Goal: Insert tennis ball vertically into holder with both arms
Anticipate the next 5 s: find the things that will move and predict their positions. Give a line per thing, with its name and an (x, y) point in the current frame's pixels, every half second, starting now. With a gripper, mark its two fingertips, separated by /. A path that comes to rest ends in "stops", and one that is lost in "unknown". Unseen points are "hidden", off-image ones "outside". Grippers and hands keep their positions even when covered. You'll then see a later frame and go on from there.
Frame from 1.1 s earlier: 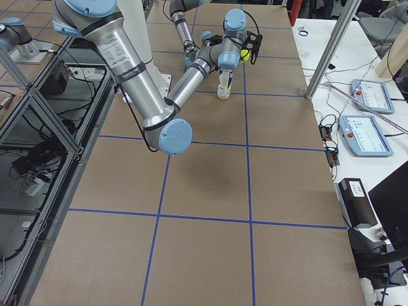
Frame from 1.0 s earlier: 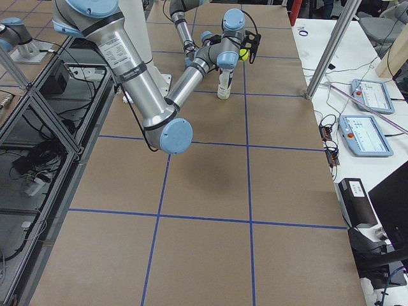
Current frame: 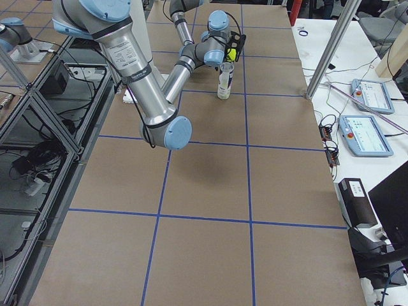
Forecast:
yellow tennis ball: (231, 54) (229, 56) (225, 74) (224, 80) stops
robot's left gripper: (232, 68)/(218, 70) (232, 68)/(218, 70) (232, 68)/(218, 70) (231, 66)/(217, 68) (231, 58)/(217, 60) (238, 51)/(224, 54) (253, 41)/(242, 45) (260, 23)/(252, 29) outside/(258, 3) outside outside
robot's right gripper: (229, 49)/(226, 60) (229, 45)/(223, 60) (229, 44)/(224, 60) (233, 47)/(228, 62) (237, 58)/(233, 73) (246, 82)/(245, 96) (260, 123)/(262, 137) (273, 168)/(279, 186) (271, 198)/(277, 219) (268, 201)/(273, 223) (267, 199)/(272, 221)

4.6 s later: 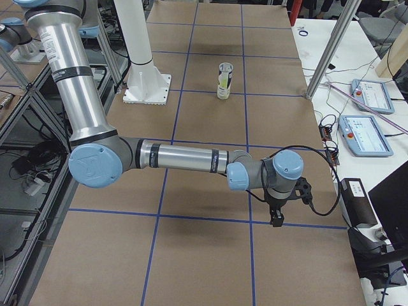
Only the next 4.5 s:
robot's right gripper: (268, 201)/(273, 223) (267, 199)/(272, 222) (266, 200)/(271, 222) (263, 199)/(267, 221) (260, 183)/(263, 205) (257, 184)/(259, 206) (255, 186)/(257, 208) stops

